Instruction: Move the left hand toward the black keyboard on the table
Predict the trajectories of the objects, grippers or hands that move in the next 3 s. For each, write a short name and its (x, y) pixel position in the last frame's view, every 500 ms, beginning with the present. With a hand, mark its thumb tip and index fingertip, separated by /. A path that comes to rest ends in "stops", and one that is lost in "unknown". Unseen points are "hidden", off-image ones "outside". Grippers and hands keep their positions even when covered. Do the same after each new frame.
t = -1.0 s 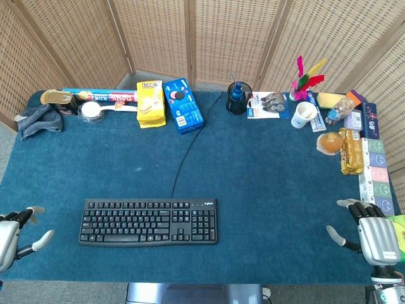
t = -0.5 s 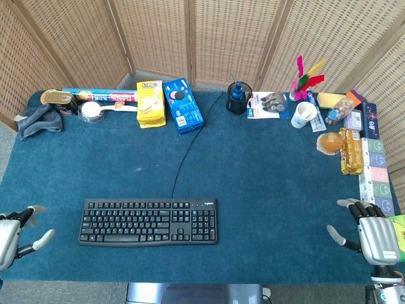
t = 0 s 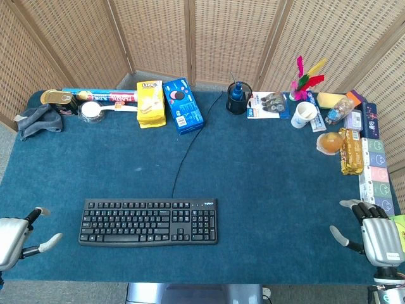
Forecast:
left robot hand: (61, 235)/(49, 213) (89, 232)/(76, 217) (114, 229)/(101, 217) (126, 229)/(113, 218) (131, 229)/(118, 219) (128, 223)/(115, 210) (94, 220)/(84, 204)
right robot hand: (331, 227)/(340, 203) (336, 227)/(345, 203) (339, 227)/(349, 204) (340, 226)/(350, 205) (342, 227)/(353, 206) (343, 228)/(354, 206) (336, 225)/(346, 202)

